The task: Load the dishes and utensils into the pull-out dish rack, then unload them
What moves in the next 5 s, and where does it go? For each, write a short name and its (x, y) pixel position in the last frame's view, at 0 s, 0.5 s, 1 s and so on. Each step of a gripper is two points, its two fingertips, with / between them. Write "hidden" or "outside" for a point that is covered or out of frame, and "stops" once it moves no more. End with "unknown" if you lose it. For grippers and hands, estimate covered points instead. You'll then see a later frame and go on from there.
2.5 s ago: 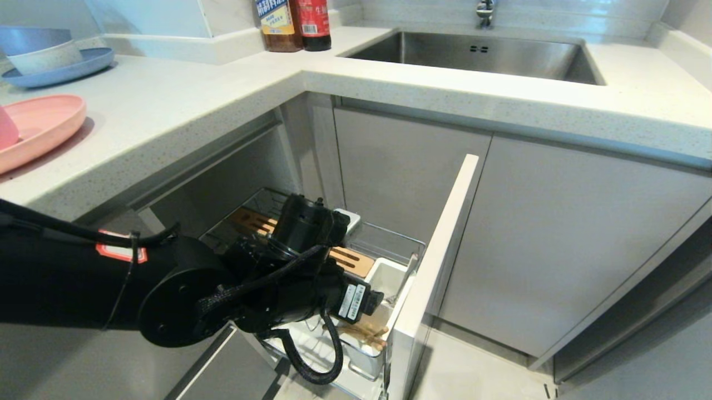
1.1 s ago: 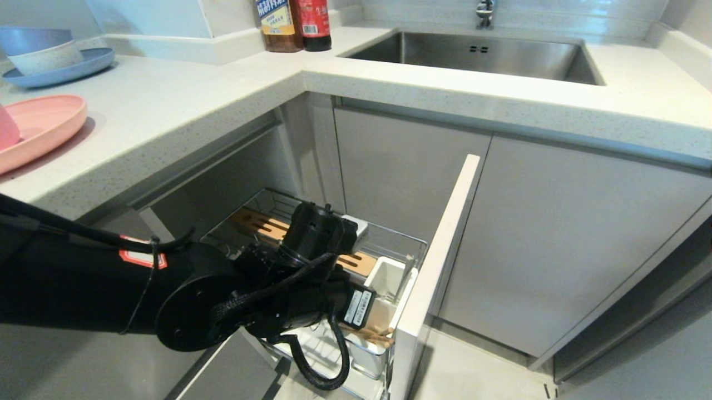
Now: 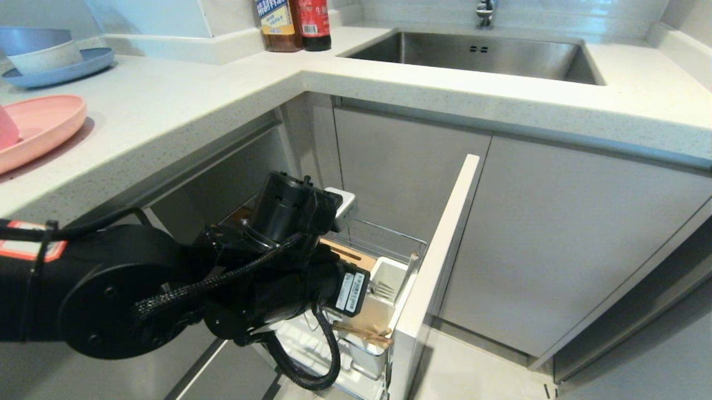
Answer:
metal fork: (364, 283) (361, 275) (359, 266) (356, 255) (350, 238) (310, 178) (205, 86) (109, 8) hidden hidden hidden
robot's left gripper: (354, 273)/(355, 273) (351, 264)/(352, 265) (347, 255)/(349, 256) (343, 247)/(345, 248) (333, 232)/(335, 233) (291, 176)/(293, 176) (161, 73)/(164, 73) outside outside outside outside

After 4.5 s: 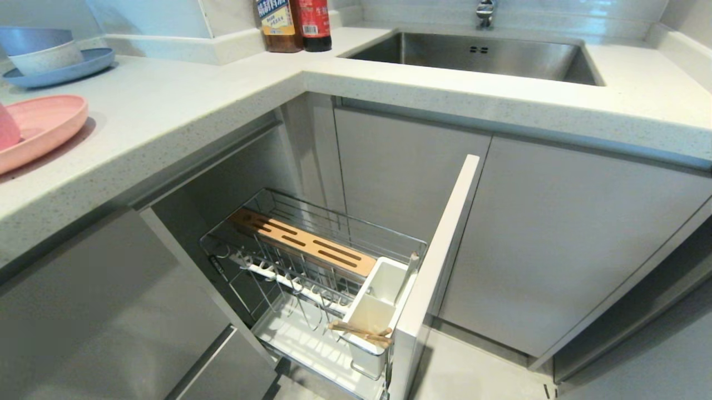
pink bowl: (3, 129) (3, 129) (3, 129) (6, 125) (9, 121) stops

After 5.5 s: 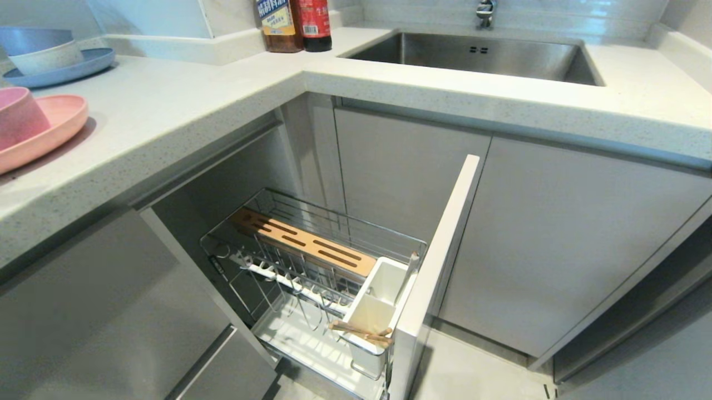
robot's left gripper: outside outside (178, 20)/(178, 19) (216, 72)/(217, 72) (237, 117)/(238, 117) (260, 174)/(261, 173) (281, 220)/(282, 220) (289, 268)/(295, 270) (279, 279)/(324, 291) (282, 305)/(346, 317) (290, 326)/(358, 339)

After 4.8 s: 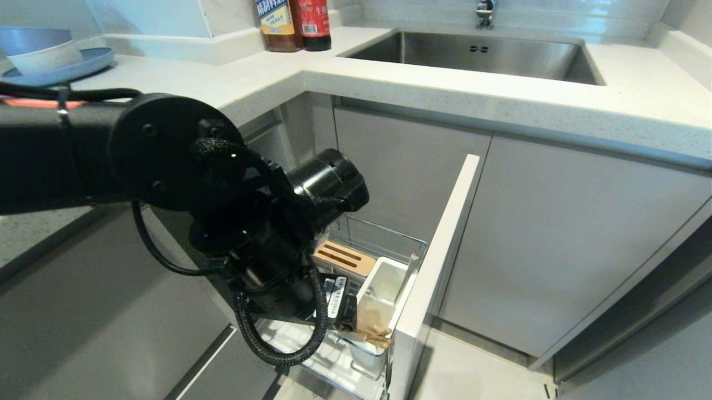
wooden chopsticks: (359, 332) (359, 332) (359, 332) (359, 331) (357, 329) (355, 327) (344, 316) (334, 314) (313, 302) (291, 262) (227, 136)
robot's left gripper: (285, 319)/(352, 333) (298, 332)/(365, 344) (308, 332)/(371, 341) (339, 337)/(344, 338) (344, 338)/(350, 339) (337, 326)/(343, 326) (318, 320)/(325, 320) (294, 319)/(301, 320) (285, 312)/(293, 313) (265, 278)/(273, 278) (214, 145)/(222, 143)

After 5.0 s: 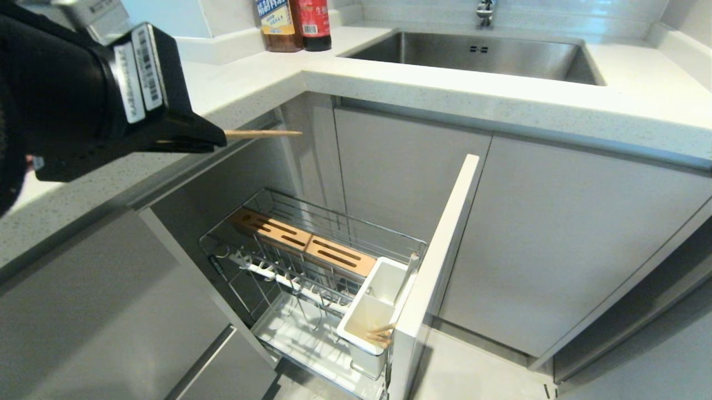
wooden chopsticks: (227, 136) (167, 14) hidden hidden hidden hidden hidden hidden hidden hidden hidden
robot's left gripper: (214, 145)/(222, 143) (152, 11)/(160, 5) outside outside outside outside outside outside outside outside outside

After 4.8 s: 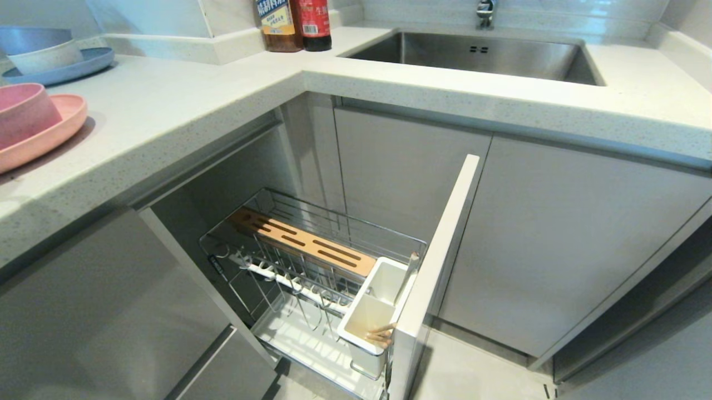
robot's left gripper: outside outside outside outside outside outside outside (175, 7)/(176, 6) (264, 55)/(265, 54) (340, 105)/(342, 104) (391, 169)/(392, 169)

